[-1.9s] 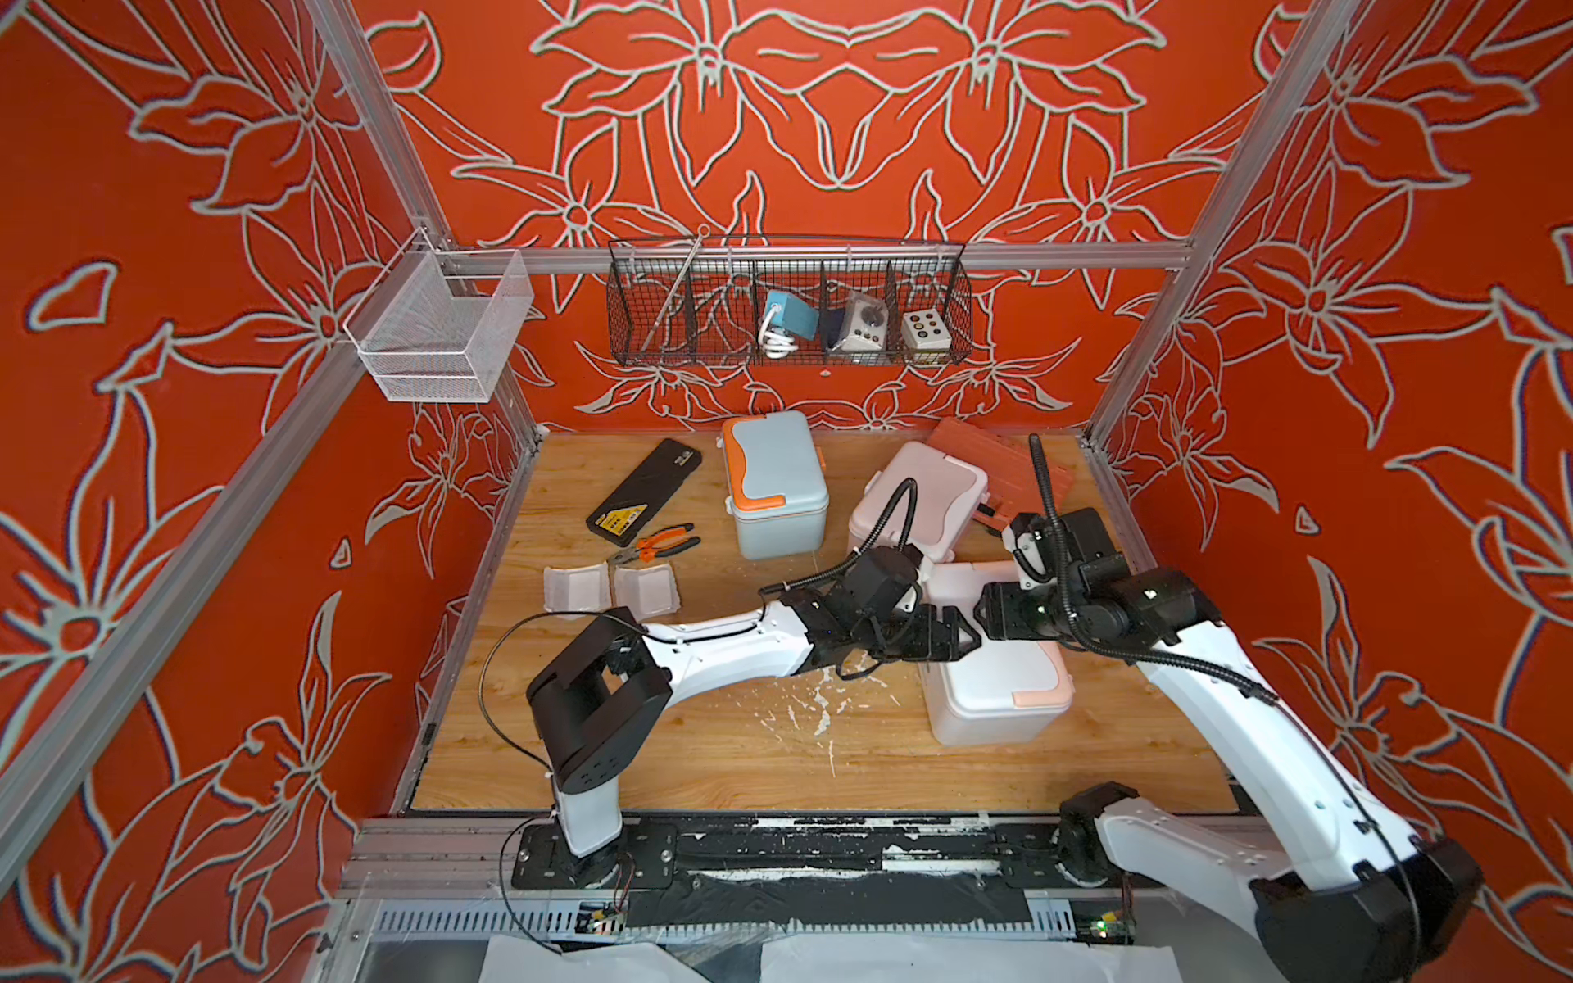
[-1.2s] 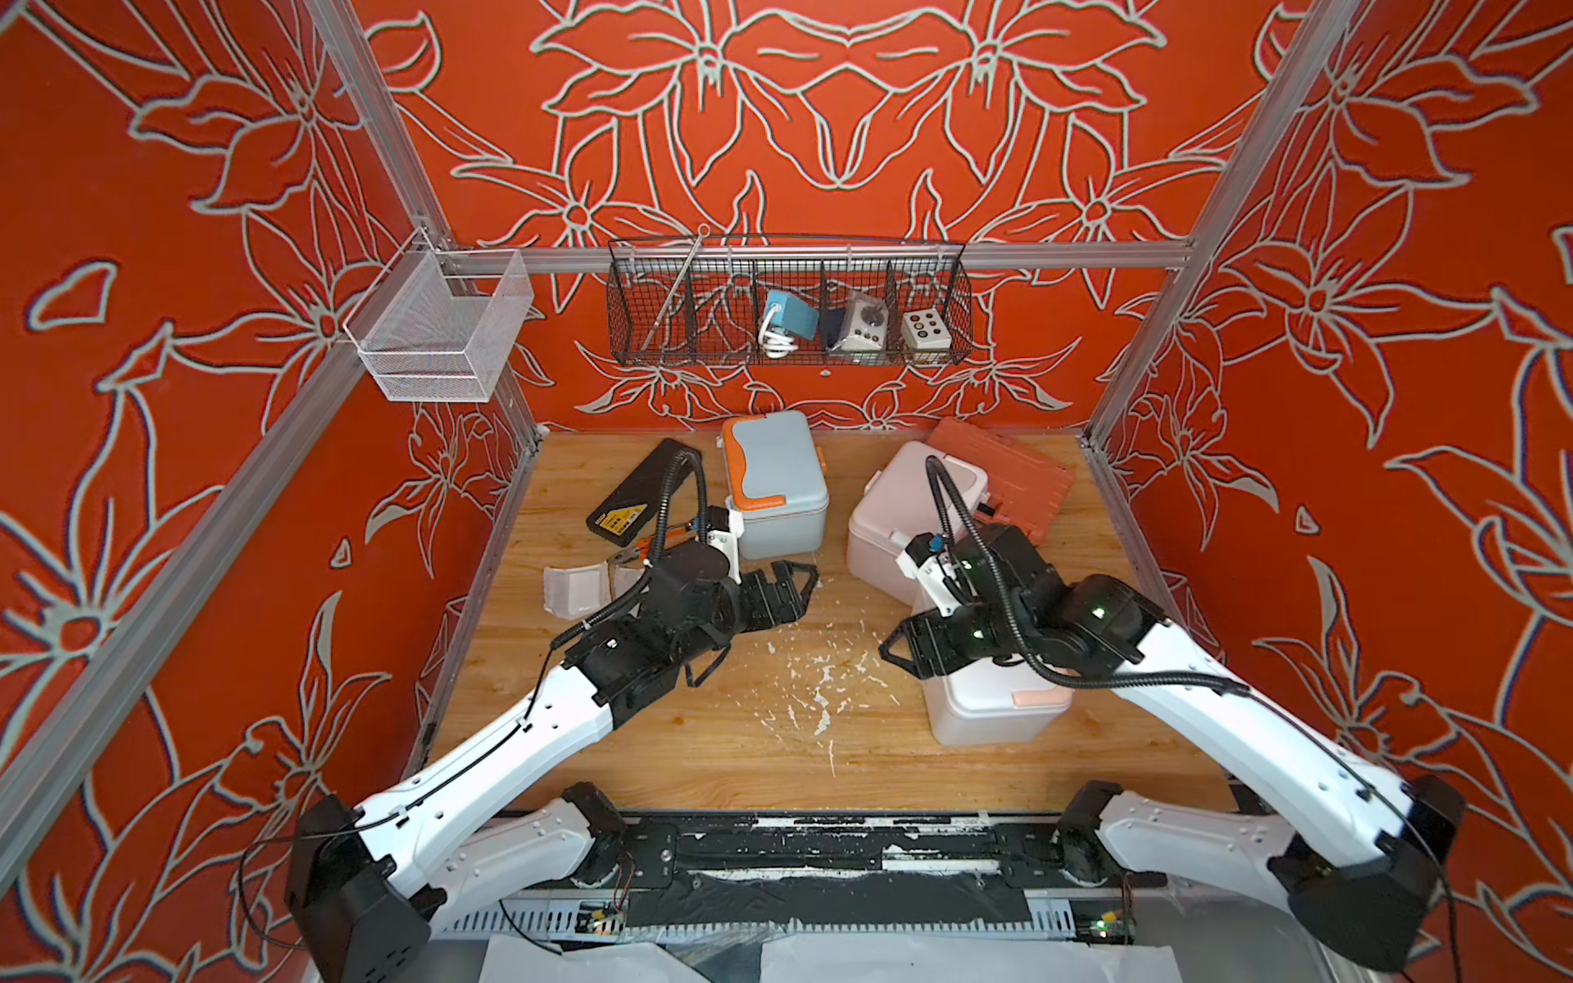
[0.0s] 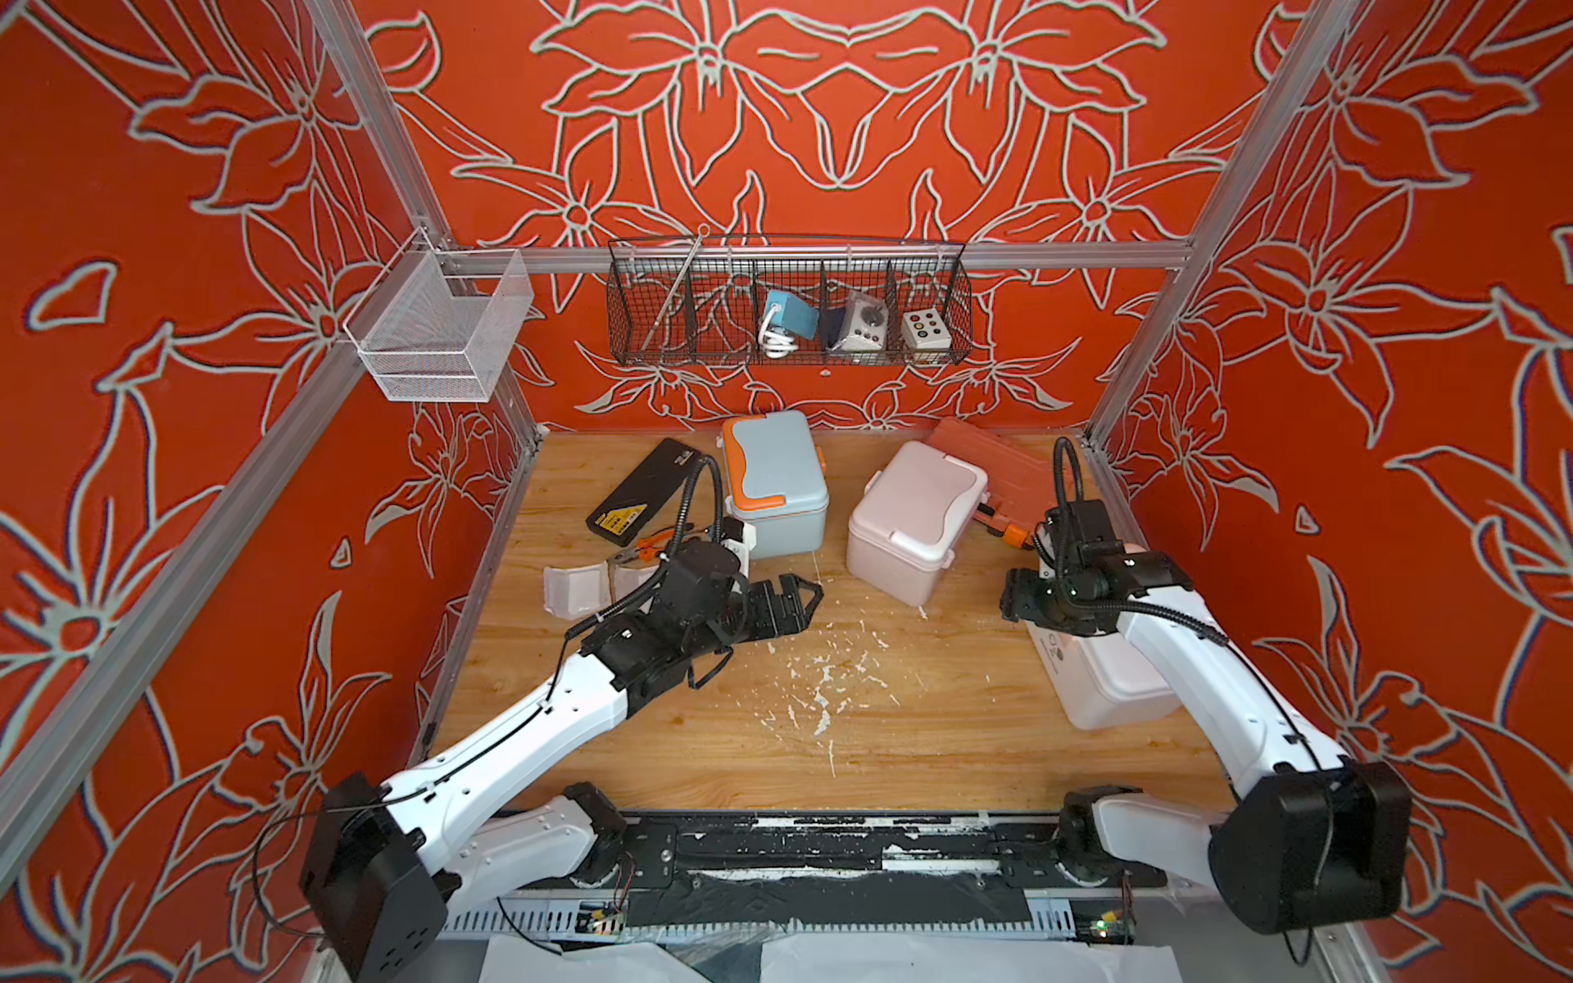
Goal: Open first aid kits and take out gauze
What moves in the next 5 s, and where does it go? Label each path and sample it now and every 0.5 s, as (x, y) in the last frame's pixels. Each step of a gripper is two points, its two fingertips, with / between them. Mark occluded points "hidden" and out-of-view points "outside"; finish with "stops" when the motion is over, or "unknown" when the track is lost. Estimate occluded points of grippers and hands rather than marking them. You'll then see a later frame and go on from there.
pink first aid kit: (917, 523) (916, 524) (915, 525) (923, 535) (925, 565) (906, 593) (904, 600) (885, 605) (880, 619) stops
robot's left gripper: (768, 603)/(820, 592) (834, 526)/(890, 521) (874, 459)/(929, 458) (879, 512)/(930, 514) (888, 588)/(941, 596) (841, 648)/(893, 654) (842, 595)/(888, 591) (840, 642)/(882, 635) (803, 635)/(838, 625) (804, 610)/(828, 595) (815, 615)/(832, 600)
robot's right gripper: (1002, 604)/(1048, 614) (983, 542)/(1027, 560) (959, 499)/(999, 519) (941, 501)/(978, 519) (948, 546)/(983, 559) (931, 608)/(972, 613) (916, 584)/(958, 588) (905, 612)/(943, 610) (915, 622)/(960, 615) (891, 604)/(908, 601) (868, 610)/(871, 610)

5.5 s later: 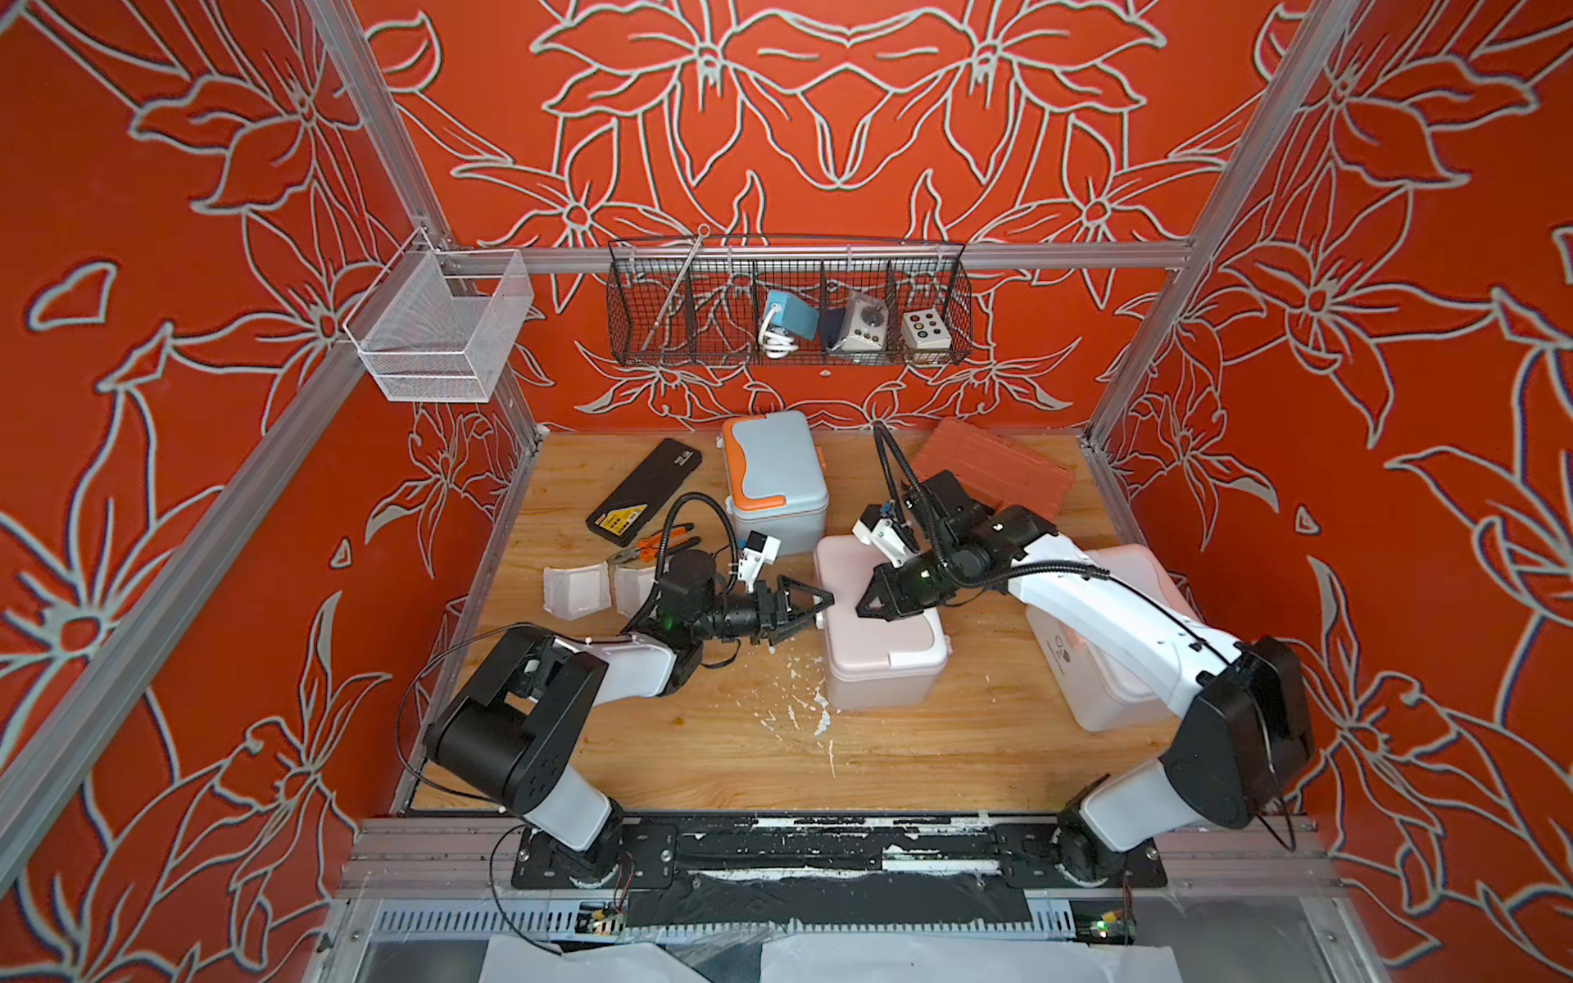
robot's left gripper: (819, 618)/(833, 602) (817, 619)/(830, 600) (814, 618)/(825, 598) (825, 616)/(829, 593) (824, 617)/(827, 592) (807, 605)/(807, 586) (794, 598)/(809, 580) (799, 597)/(843, 590) (784, 609)/(832, 605) (744, 637)/(790, 627) (759, 621)/(803, 612)
robot's right gripper: (858, 613)/(861, 612) (856, 613)/(859, 612) (855, 612)/(858, 611) (854, 610)/(856, 610) (852, 610)/(854, 610) (849, 610)/(852, 609) (855, 610)/(869, 606) (891, 612)/(929, 599) (901, 620)/(941, 606) (901, 619)/(941, 605) (903, 614)/(952, 598)

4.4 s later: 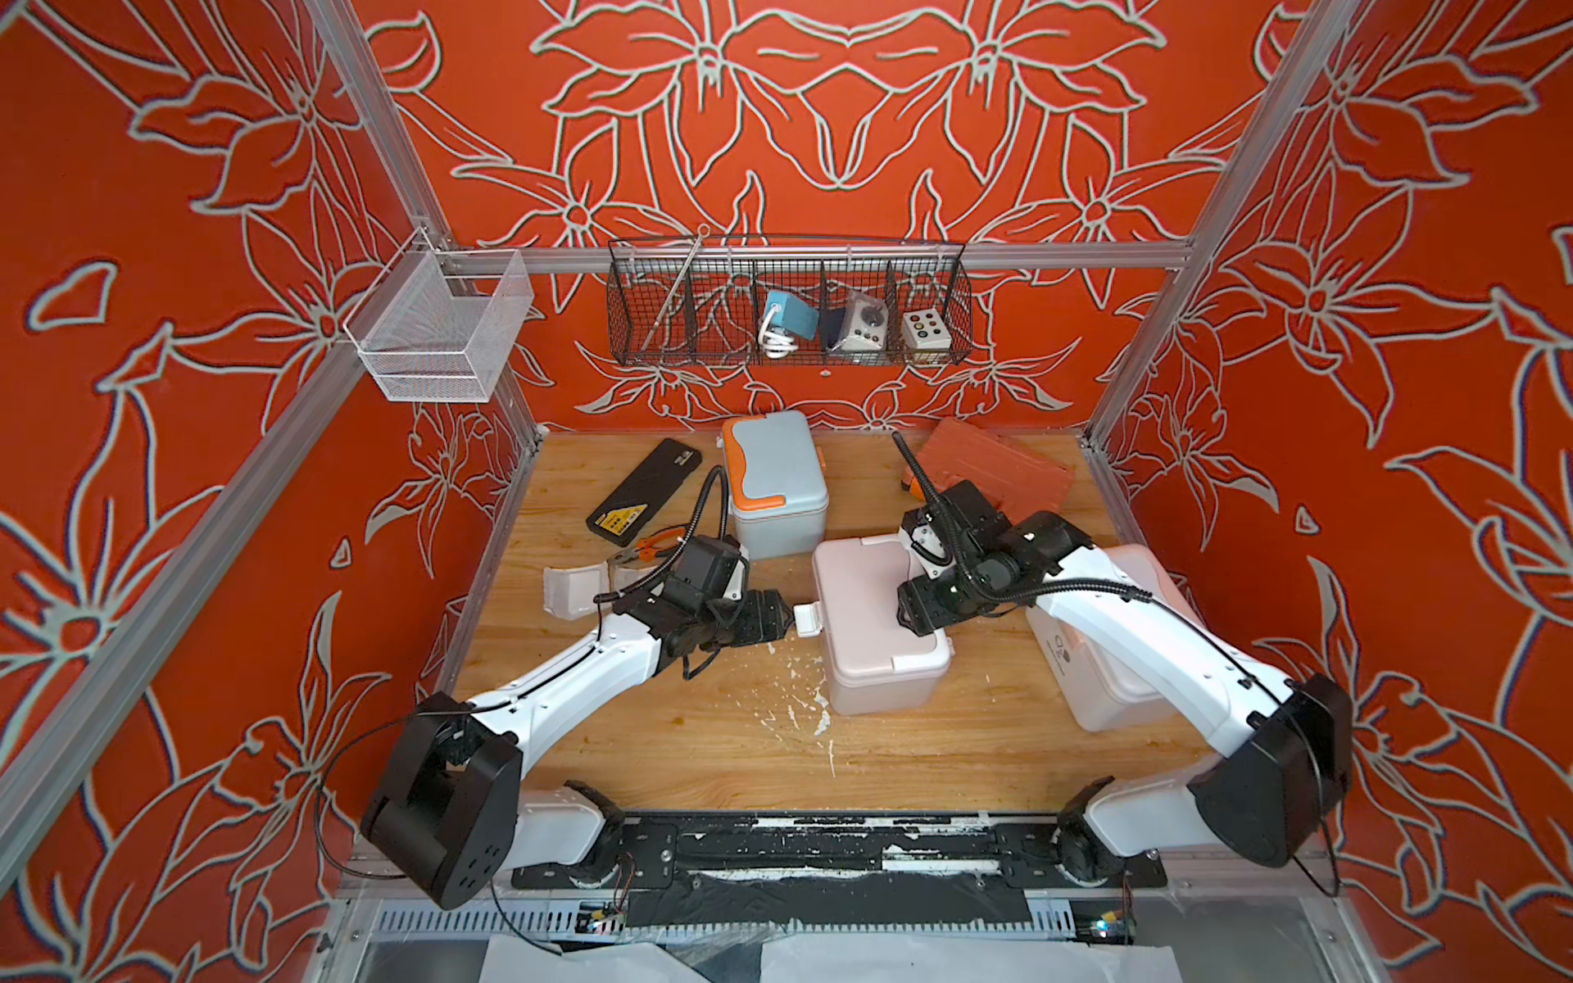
pink first aid kit: (882, 624) (882, 624) (882, 624) (860, 631) (843, 636) stops
robot's left gripper: (747, 627)/(793, 618) (754, 627)/(799, 618) (779, 612)/(813, 600) (772, 616)/(805, 601) (769, 622)/(802, 604) (779, 623)/(808, 602) (780, 626)/(808, 604) (787, 629)/(811, 604) (794, 619)/(814, 593) (823, 585)/(843, 562) (877, 562)/(905, 542)
robot's right gripper: (901, 620)/(941, 606) (900, 619)/(945, 603) (910, 580)/(958, 576) (861, 626)/(899, 620) (868, 622)/(907, 616) (867, 623)/(906, 617) (866, 624)/(903, 618) (862, 625)/(899, 620) (855, 622)/(893, 619) (886, 593)/(932, 585) (911, 595)/(959, 584)

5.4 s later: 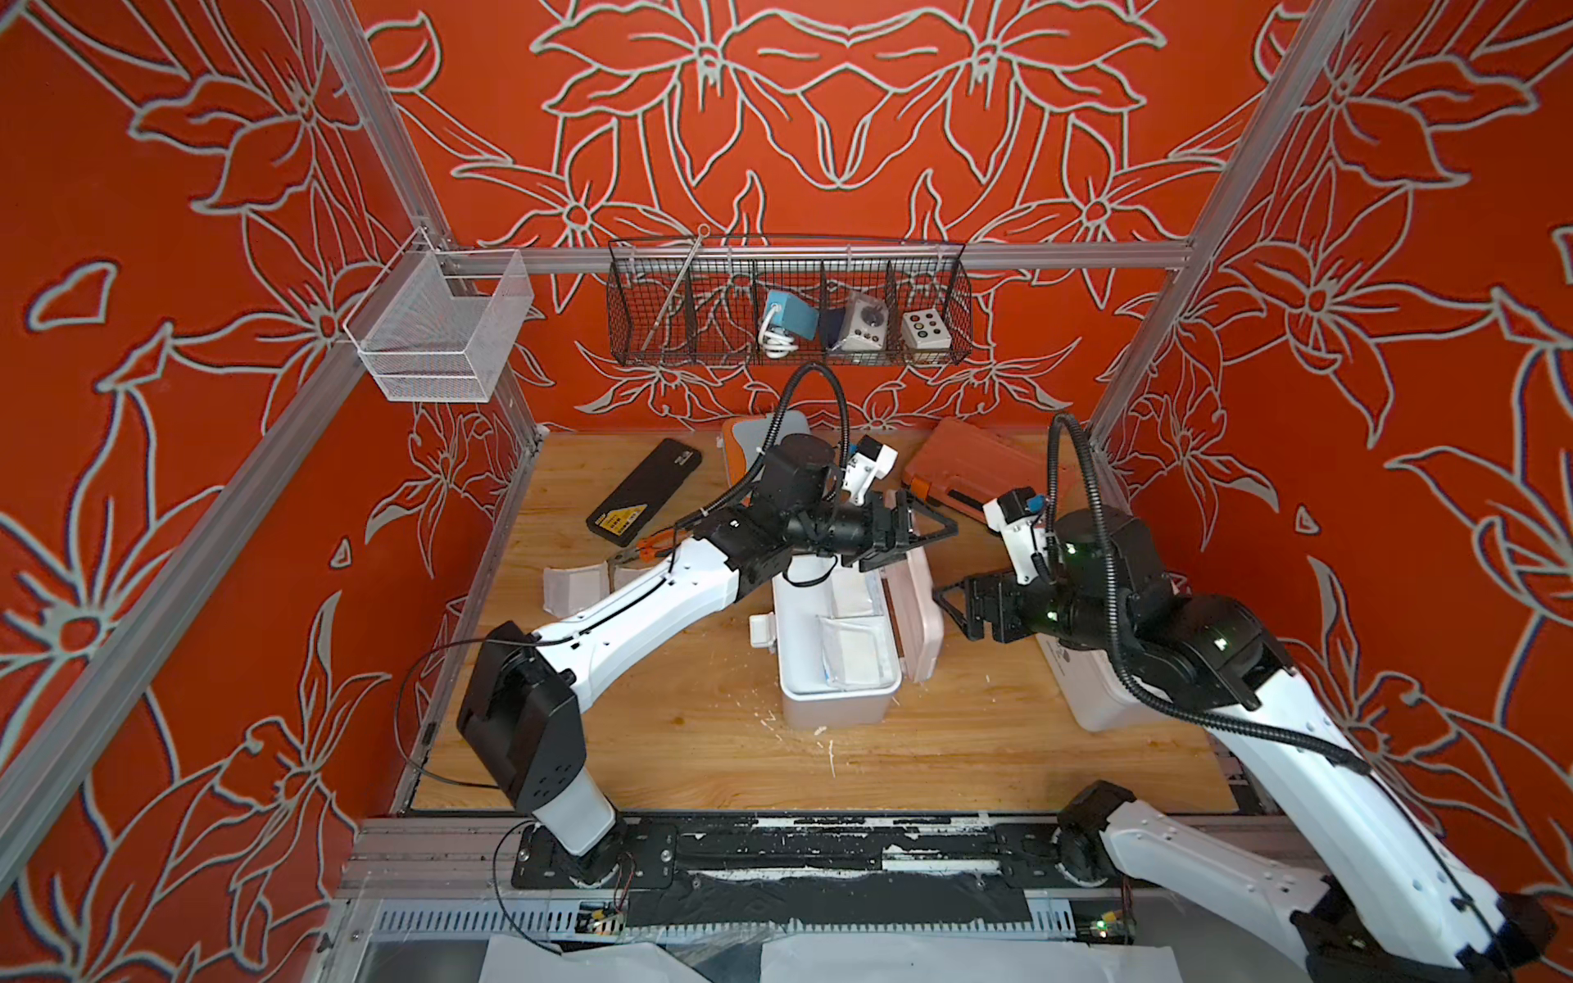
pink first aid kit: (850, 636) (864, 632) (877, 627) (886, 626) stops
white gauze packet: (850, 592) (850, 592) (850, 592) (850, 592) (850, 592) (850, 592) (821, 582) (772, 565) (700, 596) (673, 645) (680, 661)
robot's left gripper: (921, 549)/(956, 530) (939, 556)/(980, 542) (856, 568)/(906, 559) (798, 585)/(848, 577) (807, 580)/(849, 577) (820, 580)/(845, 580) (829, 581)/(832, 581) (774, 535)/(778, 534) (659, 559)/(663, 558) (647, 620)/(650, 619) (644, 641)/(647, 640)
robot's right gripper: (933, 593)/(984, 580) (928, 600)/(977, 587) (965, 604)/(1013, 598) (977, 613)/(1022, 615) (972, 610)/(1026, 613) (961, 610)/(1012, 613) (951, 612)/(999, 614) (948, 614)/(994, 616) (938, 620)/(981, 621) (930, 624)/(970, 624) (930, 626)/(969, 625)

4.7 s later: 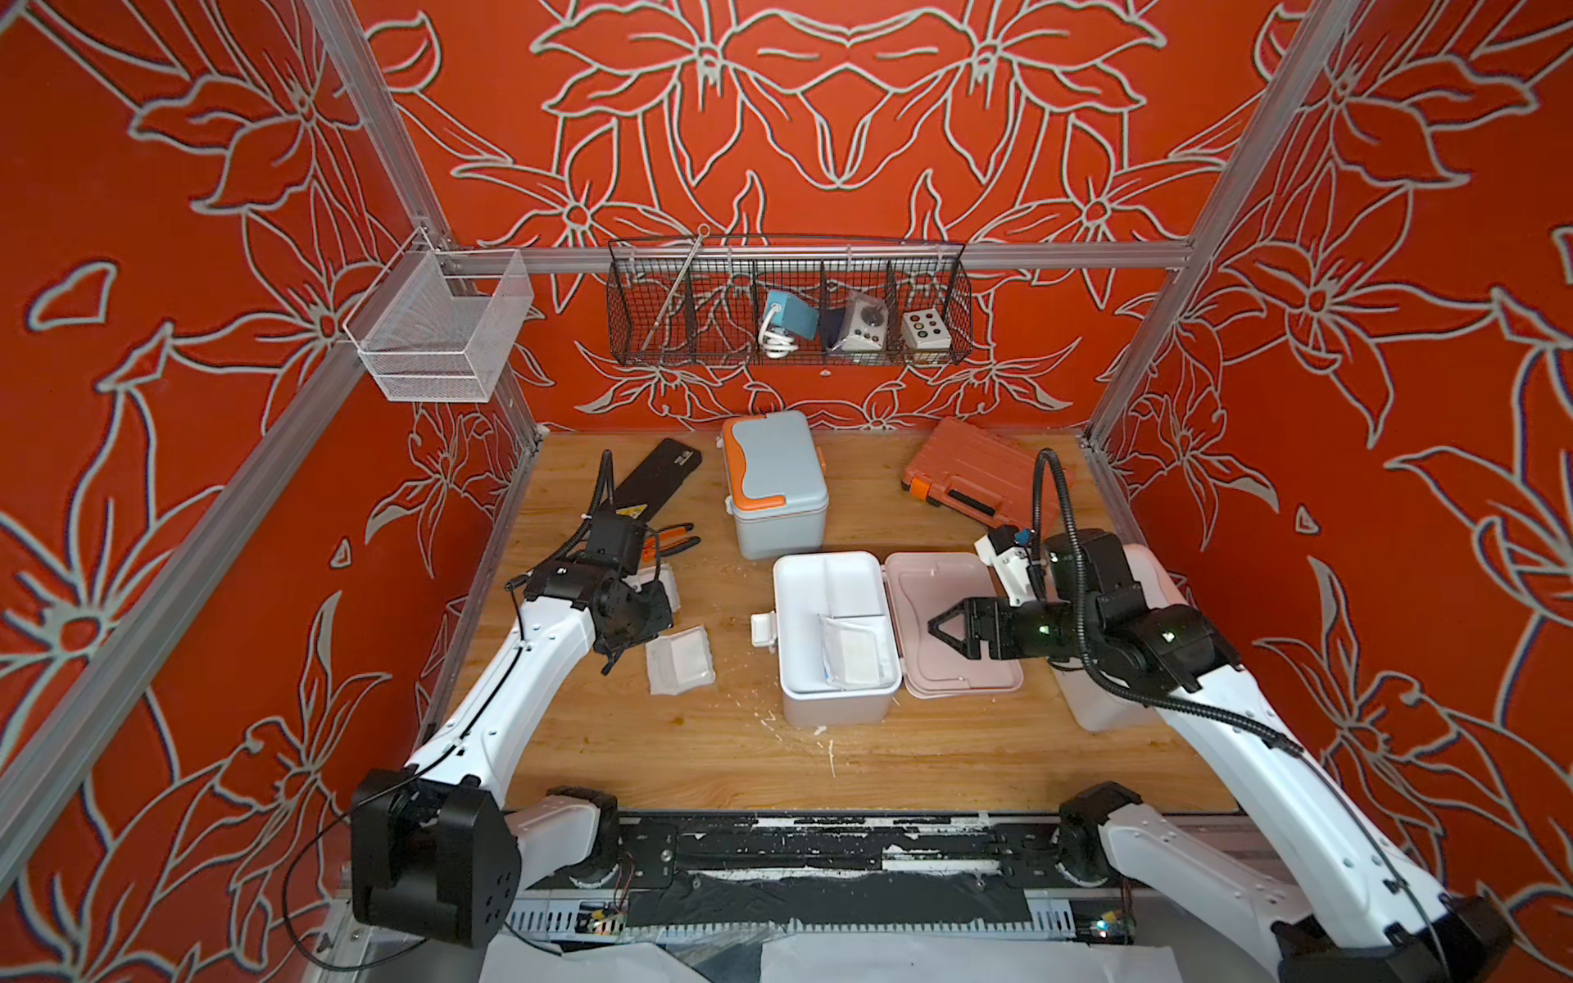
white gauze packet: (853, 654) (853, 654) (853, 654) (853, 654) (853, 654) (853, 654) (853, 654) (853, 654) (854, 654) (843, 644) (808, 616)
robot's left gripper: (649, 627)/(652, 626) (631, 644)/(660, 632) (645, 658)/(679, 642) (661, 658)/(665, 656) (653, 636)/(656, 634) (634, 641)/(654, 634) (667, 577)/(717, 564) (784, 594)/(849, 591) (810, 626)/(850, 625) (832, 648)/(836, 648) (821, 633)/(824, 633)

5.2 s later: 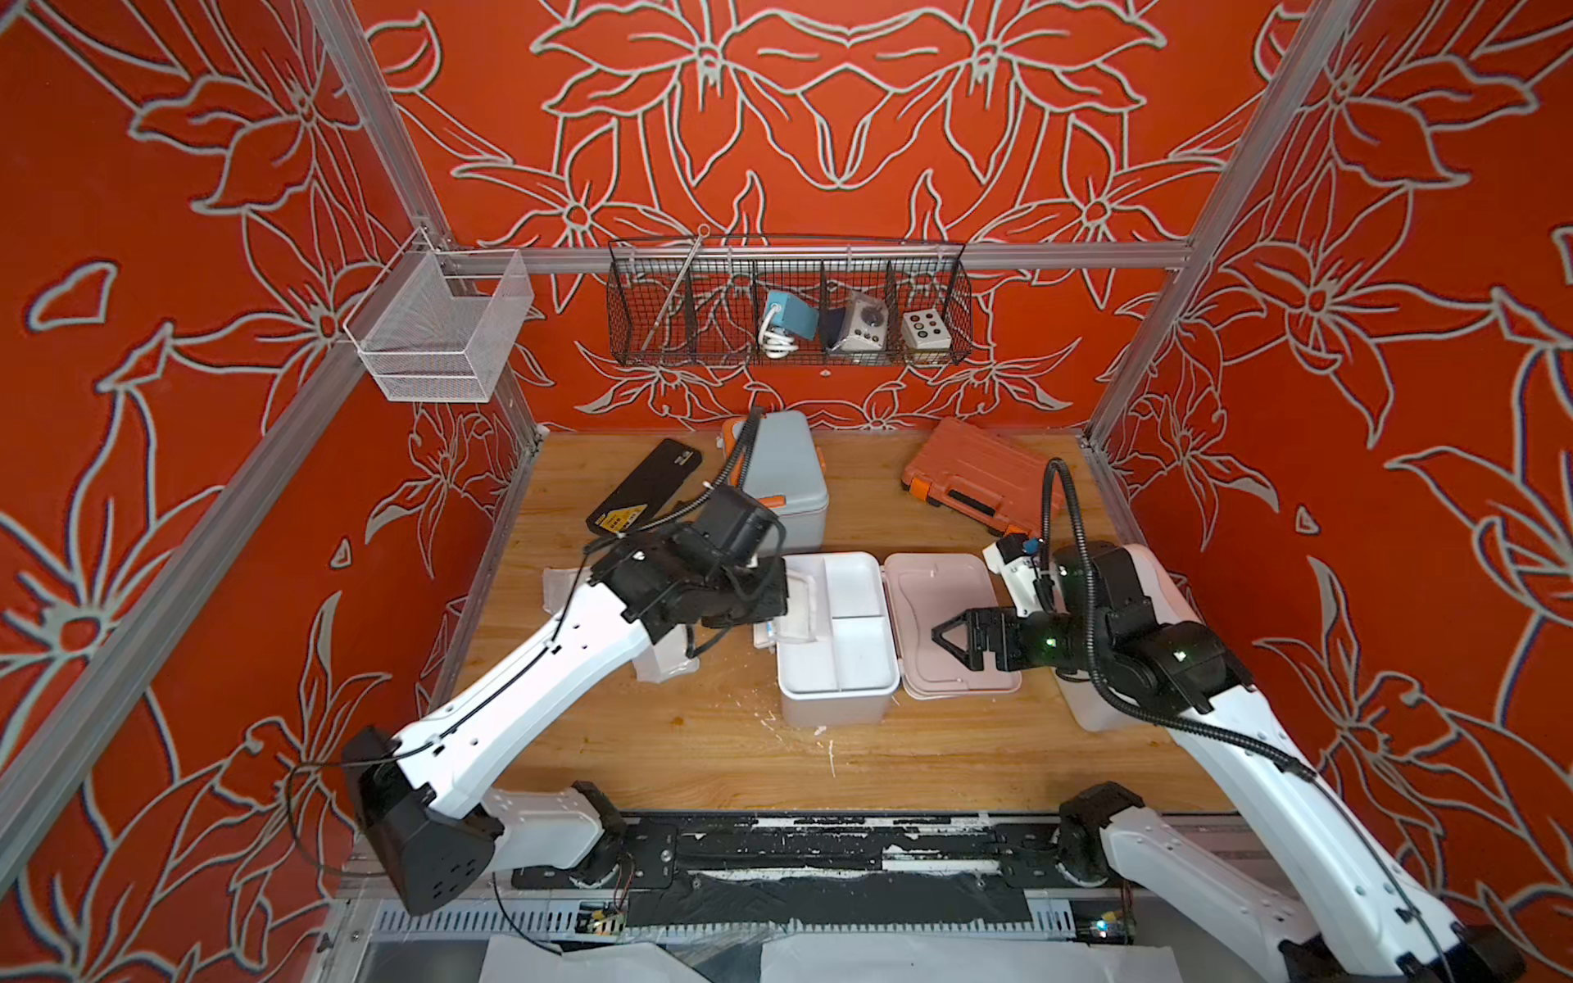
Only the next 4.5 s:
white gauze packet: (794, 605) (656, 620) (605, 631) (602, 639) (601, 654) stops
robot's left gripper: (777, 598)/(780, 598) (629, 631)/(632, 629) (587, 621)/(591, 620) (595, 628)/(599, 627) (579, 639)/(600, 634) (560, 617)/(604, 604) (618, 572)/(680, 548) (677, 605)/(730, 584) (678, 618)/(731, 600) (679, 619)/(732, 602)
robot's right gripper: (935, 633)/(983, 629) (930, 637)/(975, 633) (928, 638)/(970, 633) (926, 640)/(968, 636) (926, 640)/(968, 636) (926, 640)/(967, 636) (902, 639)/(943, 632) (847, 635)/(894, 618) (825, 636)/(864, 624) (834, 638)/(846, 635)

